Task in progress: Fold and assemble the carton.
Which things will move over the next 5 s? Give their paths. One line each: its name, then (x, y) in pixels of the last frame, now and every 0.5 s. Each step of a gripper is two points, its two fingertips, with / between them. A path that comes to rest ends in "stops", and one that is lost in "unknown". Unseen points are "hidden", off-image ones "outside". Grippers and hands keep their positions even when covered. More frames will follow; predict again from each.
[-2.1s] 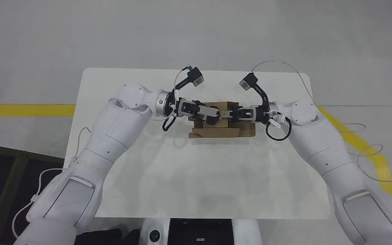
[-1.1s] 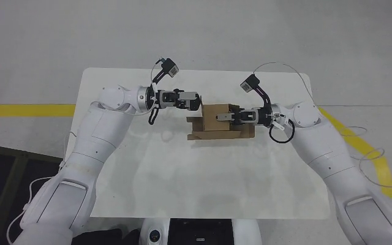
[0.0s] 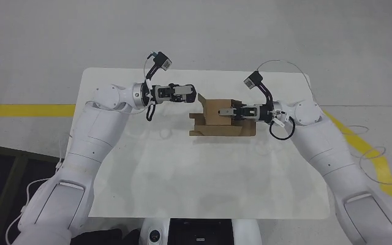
brown cardboard carton: (221, 118) (225, 106) (227, 95) (224, 91) (222, 88) (222, 90) (226, 100) (227, 114) stops
left gripper: (192, 89)/(195, 94) (199, 98)/(202, 102) (205, 106)/(208, 110) (208, 107)/(212, 112) (207, 106)/(210, 112) (205, 105)/(208, 111) (193, 97)/(195, 100) (188, 97)/(187, 87) (188, 102)/(182, 82) (187, 107)/(177, 81) (186, 111)/(171, 80)
right gripper: (218, 112)/(220, 115) (223, 99)/(224, 103) (226, 88)/(227, 92) (221, 87)/(222, 90) (215, 95)/(217, 95) (215, 97)/(218, 97) (223, 100)/(224, 102) (224, 112)/(225, 115) stops

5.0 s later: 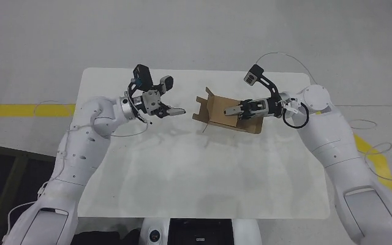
left gripper: (186, 111)/(171, 80) (181, 129)/(176, 90) (184, 139)/(184, 100) (192, 145)/(194, 105) (198, 149)/(200, 111) (198, 142)/(198, 105) (199, 144)/(198, 106) (202, 148)/(201, 111) (203, 150)/(203, 114) (207, 143)/(205, 119) (208, 137)/(205, 122)

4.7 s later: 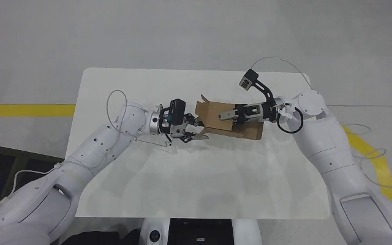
brown cardboard carton: (227, 119) (227, 120) (227, 120) (227, 120) (225, 120) (224, 121) (224, 121) (225, 121) (218, 129) stops
left gripper: (209, 138)/(206, 123) (207, 137)/(204, 121) (204, 135)/(202, 120) (201, 130)/(200, 116) (203, 126)/(202, 114) (206, 124)/(205, 113) (206, 127)/(204, 113) (185, 118)/(178, 86) (188, 108)/(176, 81) (192, 111)/(179, 85) (197, 121)/(186, 92)
right gripper: (219, 116)/(221, 119) (218, 117)/(220, 119) (219, 117)/(220, 119) (218, 117)/(220, 119) (217, 118)/(219, 120) (216, 119)/(218, 121) (216, 119)/(218, 121) (217, 119)/(219, 122) (210, 129)/(212, 131) (211, 128)/(213, 130) (212, 126)/(214, 129)

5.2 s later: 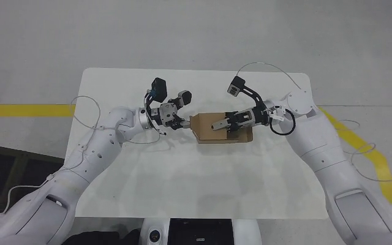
brown cardboard carton: (219, 128) (217, 129) (217, 129) (219, 126) (224, 119) (223, 118) (223, 118) (227, 120) (224, 122) (222, 119) (222, 119)
left gripper: (199, 124)/(189, 95) (201, 122)/(191, 94) (201, 122)/(192, 93) (198, 120)/(189, 91) (196, 123)/(186, 94) (198, 124)/(187, 94) (200, 122)/(189, 92) (192, 111)/(179, 79) (197, 113)/(185, 80) (193, 111)/(179, 81) (190, 115)/(177, 85)
right gripper: (211, 127)/(213, 129) (209, 129)/(211, 131) (208, 129)/(210, 131) (211, 125)/(213, 127) (216, 116)/(218, 119) (215, 115)/(217, 118) (215, 116)/(217, 118) (219, 118)/(221, 120) (215, 120)/(217, 123) (216, 118)/(217, 120) (213, 117)/(215, 119)

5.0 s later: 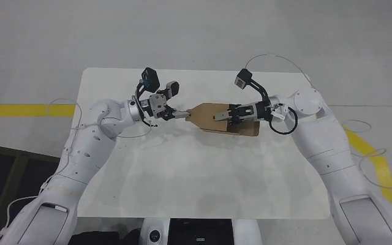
brown cardboard carton: (222, 119) (222, 118) (221, 119) (222, 120) (223, 122) (221, 130) (219, 135) (219, 137) (220, 138) stops
left gripper: (190, 115)/(177, 85) (195, 116)/(183, 87) (200, 118)/(187, 89) (198, 118)/(185, 89) (194, 117)/(181, 88) (189, 128)/(179, 95) (183, 139)/(177, 102) (185, 144)/(180, 107) (192, 148)/(189, 111) (199, 152)/(198, 115) (203, 154)/(203, 117)
right gripper: (213, 117)/(215, 119) (212, 116)/(214, 118) (210, 116)/(212, 119) (211, 118)/(213, 120) (212, 119)/(214, 122) (209, 128)/(211, 130) (207, 132)/(208, 135) (208, 133)/(209, 135) (210, 134)/(212, 136) (213, 134)/(215, 137) (219, 140)/(221, 142)

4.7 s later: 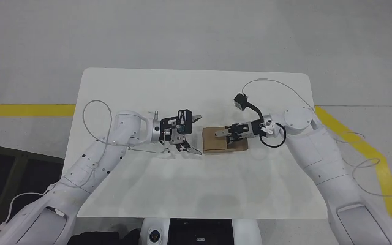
brown cardboard carton: (222, 140) (222, 140) (222, 140) (221, 139) (219, 137) (215, 136) (213, 135) (210, 133) stops
left gripper: (202, 154)/(202, 116) (204, 154)/(204, 117) (207, 154)/(206, 117) (209, 154)/(208, 118) (209, 154)/(209, 119) (206, 152)/(206, 117) (203, 151)/(204, 116) (202, 148)/(202, 114) (202, 146)/(202, 114) (201, 148)/(201, 114) (199, 150)/(200, 115)
right gripper: (214, 135)/(216, 137) (223, 143)/(225, 145) (231, 152)/(233, 153) (237, 157)/(239, 158) (233, 149)/(234, 151) (227, 145)/(229, 147) (221, 141)/(222, 142) (214, 137)/(216, 139) (211, 136)/(212, 138) (219, 127)/(221, 129) (223, 117)/(225, 119)

